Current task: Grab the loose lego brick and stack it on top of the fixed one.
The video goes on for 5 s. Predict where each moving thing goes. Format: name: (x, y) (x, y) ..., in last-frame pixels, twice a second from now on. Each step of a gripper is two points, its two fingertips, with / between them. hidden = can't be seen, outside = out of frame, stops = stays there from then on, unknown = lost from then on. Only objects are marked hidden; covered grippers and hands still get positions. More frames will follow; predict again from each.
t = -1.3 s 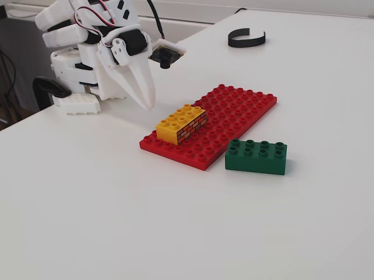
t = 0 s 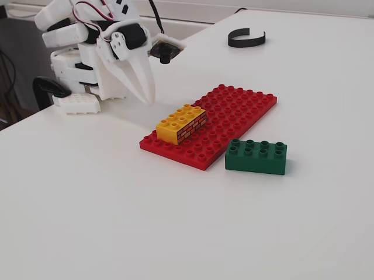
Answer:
green lego brick: (256, 157) (256, 157) (256, 157) (256, 157) (256, 157) (256, 157) (243, 131) (222, 89) (195, 62) (188, 83) (181, 101)
white robot gripper: (152, 104)/(148, 104) (169, 55)/(165, 54) (228, 74)/(227, 68) (244, 126)/(245, 108) (245, 146)/(246, 128) (245, 166)/(247, 148) (238, 147)/(232, 130) (225, 102)/(207, 86) (205, 74)/(176, 59) (199, 95)/(171, 81) (193, 113)/(165, 100)

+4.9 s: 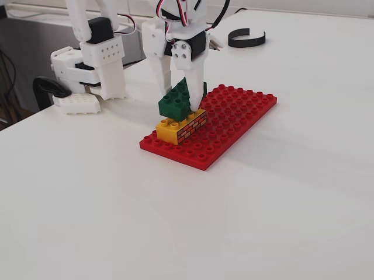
green lego brick: (183, 99) (175, 108) (177, 111) stops
white robot gripper: (195, 111)/(167, 99) (186, 120)/(160, 105) (188, 122)/(161, 107) (192, 122)/(163, 107) (202, 125)/(165, 107) (203, 109)/(165, 96) (178, 55)/(165, 51) (163, 65)/(158, 64) (152, 93)/(149, 94) (153, 98)/(150, 99) (154, 104)/(151, 104)

